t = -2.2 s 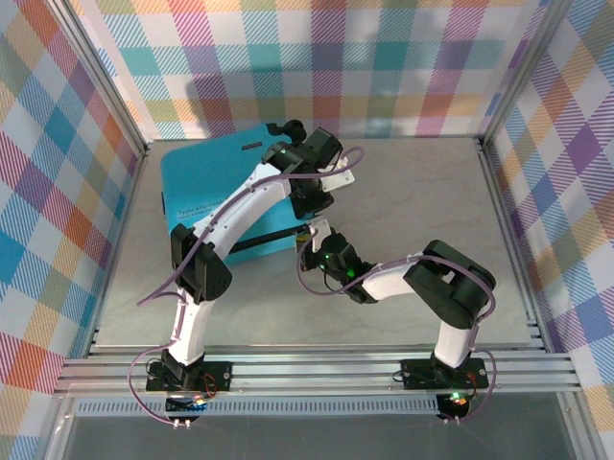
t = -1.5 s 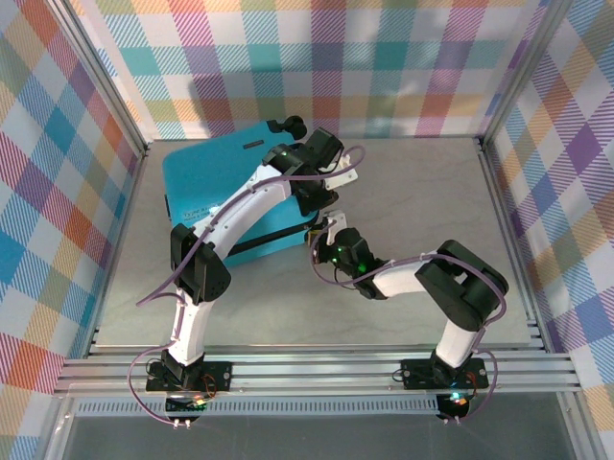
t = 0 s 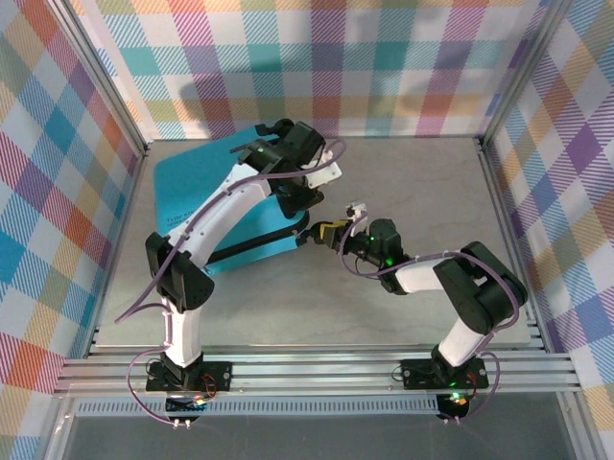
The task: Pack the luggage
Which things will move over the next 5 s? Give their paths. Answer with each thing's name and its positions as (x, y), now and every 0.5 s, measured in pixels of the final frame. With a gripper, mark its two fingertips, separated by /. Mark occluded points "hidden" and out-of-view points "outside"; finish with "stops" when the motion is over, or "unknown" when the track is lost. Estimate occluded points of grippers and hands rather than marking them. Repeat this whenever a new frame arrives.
teal wheeled suitcase: (228, 198) (225, 204) (221, 210) (220, 211) (224, 211) (228, 211) (231, 210) (233, 211) (239, 205) (275, 200) (275, 201)
robot's left gripper: (304, 189)/(309, 199) (302, 193)/(307, 202) (300, 197)/(305, 206) (301, 203)/(307, 212) (307, 199)/(313, 208) (314, 197)/(320, 206) (317, 193)/(323, 202) (317, 191)/(324, 199) (322, 181)/(329, 189) (333, 178)/(334, 179) (278, 180)/(284, 181)
robot's right gripper: (323, 226)/(328, 224) (312, 234)/(320, 229) (308, 237)/(314, 233) (305, 239)/(311, 236) (301, 239)/(307, 237) (303, 249)/(311, 243) (298, 248)/(307, 241) (310, 237)/(310, 237) (317, 225)/(318, 225) (357, 207)/(358, 207) (353, 211)/(354, 211)

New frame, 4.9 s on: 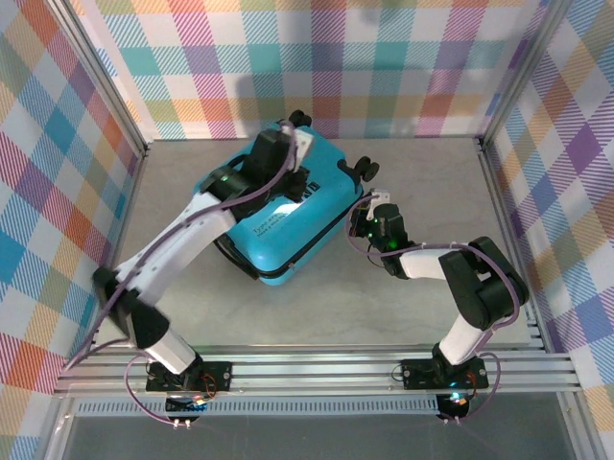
teal wheeled suitcase: (275, 200) (273, 203) (273, 203) (281, 193) (292, 177) (301, 164) stops
robot's left gripper: (298, 171)/(301, 173) (258, 212)/(267, 212) (316, 238)/(320, 239) (298, 248)/(300, 248) (240, 232)/(241, 232) (243, 156)/(250, 155) (355, 162)/(373, 171) (362, 175)/(379, 188) (376, 174)/(393, 189) (367, 172)/(386, 183) (364, 170)/(382, 181)
robot's right gripper: (354, 210)/(355, 210) (344, 224)/(345, 223) (352, 221)/(353, 221) (360, 204)/(361, 204) (359, 210)/(360, 210) (354, 221)/(354, 221) (356, 221)/(356, 221) (358, 222)/(358, 222) (359, 223)/(359, 223) (367, 221)/(368, 221) (391, 211)/(391, 211)

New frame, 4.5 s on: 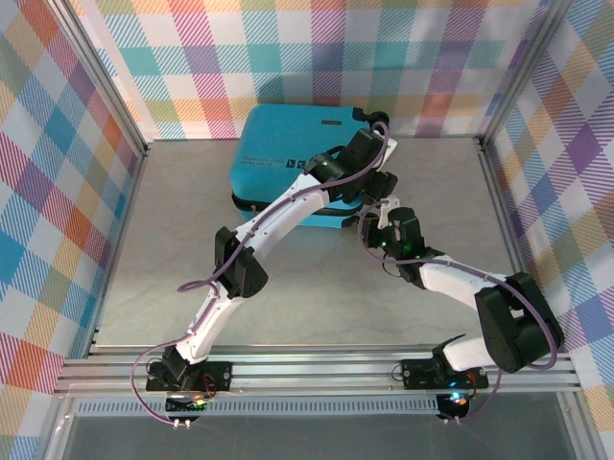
teal wheeled suitcase: (301, 166) (299, 165) (294, 166) (281, 173) (268, 179) (261, 182) stops
robot's left gripper: (367, 172)/(386, 183) (364, 170)/(382, 181) (356, 175)/(372, 185) (326, 196)/(342, 206) (274, 215)/(293, 223) (233, 226)/(256, 227) (224, 228)/(247, 226) (223, 233)/(246, 230) (251, 237)/(275, 235) (253, 244)/(282, 242) (253, 239)/(282, 237)
robot's right gripper: (367, 221)/(368, 221) (392, 211)/(392, 211) (386, 207)/(388, 207) (369, 209)/(376, 209) (324, 229)/(328, 226) (285, 273)/(290, 267) (262, 260)/(268, 255) (260, 257)/(265, 254) (279, 263)/(288, 257) (281, 265)/(294, 254) (281, 270)/(294, 258)

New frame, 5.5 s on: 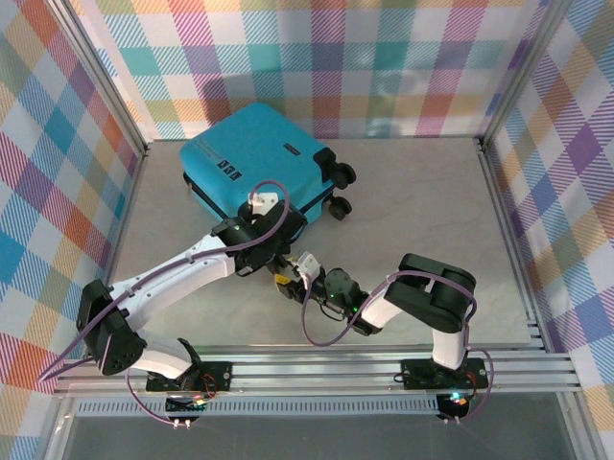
teal wheeled suitcase: (259, 179) (259, 178) (258, 178) (258, 177) (260, 176) (265, 174) (279, 171) (302, 167) stops
robot's left gripper: (258, 232)/(278, 232) (258, 231)/(284, 230) (252, 234)/(277, 231) (246, 234)/(259, 233) (245, 229)/(259, 229) (244, 227)/(259, 227) (267, 226)/(280, 224) (295, 219)/(316, 217) (262, 195)/(291, 193) (235, 209)/(266, 207) (229, 212)/(260, 209)
robot's right gripper: (277, 274)/(288, 261) (271, 270)/(282, 257) (277, 275)/(288, 261) (276, 273)/(288, 260) (253, 255)/(265, 244) (251, 245)/(262, 238) (279, 266)/(287, 260) (290, 257)/(298, 250) (282, 242)/(292, 237) (292, 232)/(295, 230) (295, 231)/(295, 230)

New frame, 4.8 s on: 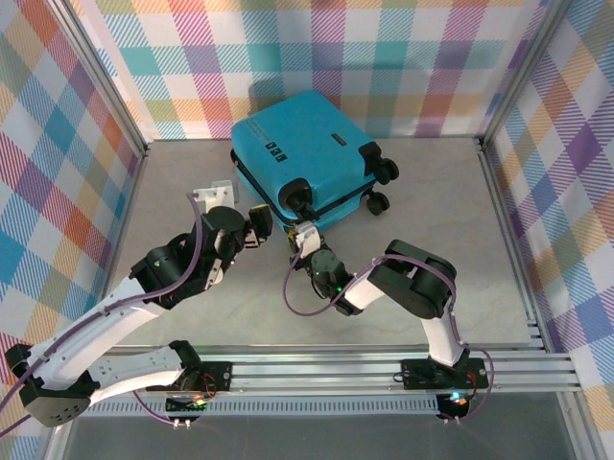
robot's left gripper: (231, 211)/(262, 208) (239, 212)/(271, 212) (299, 184)/(330, 192) (327, 188)/(354, 197) (322, 187)/(349, 195) (322, 188)/(348, 195) (322, 187)/(347, 192) (323, 186)/(346, 191) (323, 187)/(345, 191) (319, 188)/(341, 191) (306, 190)/(328, 194)
robot's right gripper: (294, 230)/(294, 230) (306, 230)/(307, 230) (300, 239)/(306, 235) (293, 234)/(301, 229) (294, 227)/(294, 227) (295, 226)/(296, 226) (302, 225)/(303, 225) (317, 220)/(317, 220) (335, 212)/(335, 212) (339, 210)/(339, 210) (366, 199)/(367, 199)

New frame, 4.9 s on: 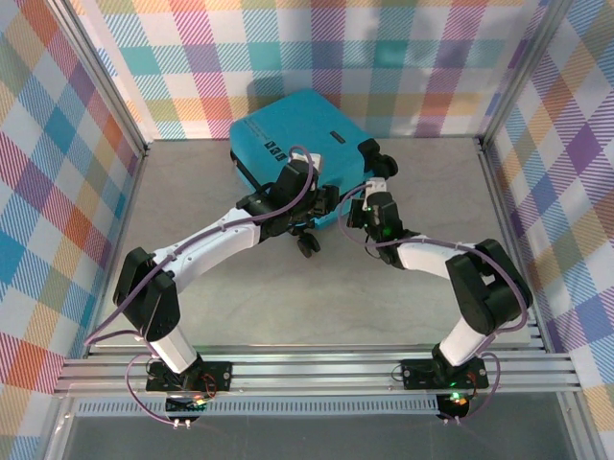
teal wheeled suitcase: (304, 164) (294, 163) (290, 163) (287, 164) (286, 164) (286, 164) (288, 163) (292, 163) (295, 163) (294, 163) (287, 163)
robot's left gripper: (307, 191)/(329, 194) (286, 189)/(308, 191) (275, 191)/(297, 192) (274, 192)/(295, 194) (272, 193)/(293, 194) (269, 191)/(290, 191) (270, 191)/(290, 191) (279, 192)/(298, 194) (285, 194)/(304, 196) (282, 193)/(301, 194) (278, 193)/(296, 194)
robot's right gripper: (358, 201)/(359, 201) (388, 205)/(389, 205) (338, 218)/(347, 215) (323, 211)/(333, 208) (326, 207)/(327, 207) (333, 207)/(333, 207) (340, 209)/(340, 209) (343, 208)/(343, 208) (351, 205)/(352, 205) (370, 198)/(371, 198) (394, 190)/(394, 190)

